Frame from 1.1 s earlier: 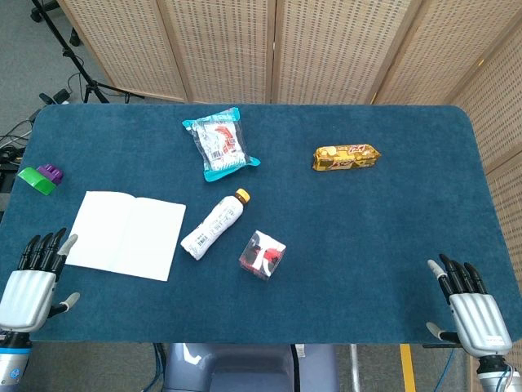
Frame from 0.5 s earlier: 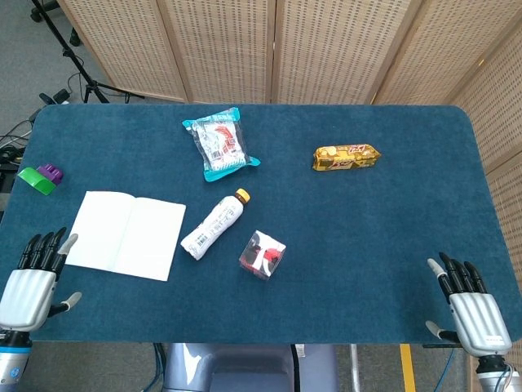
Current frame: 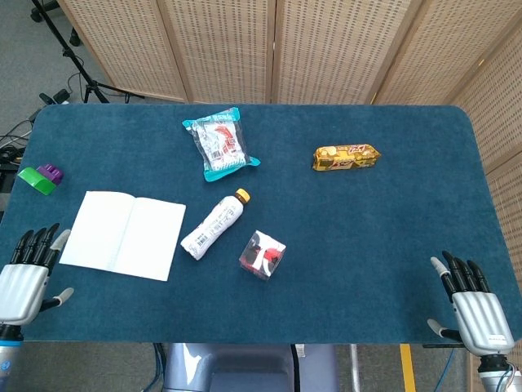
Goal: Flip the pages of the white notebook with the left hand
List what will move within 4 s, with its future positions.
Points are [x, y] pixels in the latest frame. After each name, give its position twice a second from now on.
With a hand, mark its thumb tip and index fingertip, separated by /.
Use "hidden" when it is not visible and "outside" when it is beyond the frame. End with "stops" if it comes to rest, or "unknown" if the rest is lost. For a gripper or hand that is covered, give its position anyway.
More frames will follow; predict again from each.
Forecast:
white notebook: [124, 234] [124, 234] [124, 234] [124, 234] [124, 234] [124, 234] [124, 234] [126, 225] [150, 231]
left robot hand: [72, 289]/[69, 231] [61, 286]/[66, 230] [72, 281]/[80, 229] [81, 275]/[88, 225] [85, 271]/[91, 221] [87, 270]/[92, 220] [87, 269]/[91, 219] [87, 257]/[95, 217] [103, 252]/[104, 210]

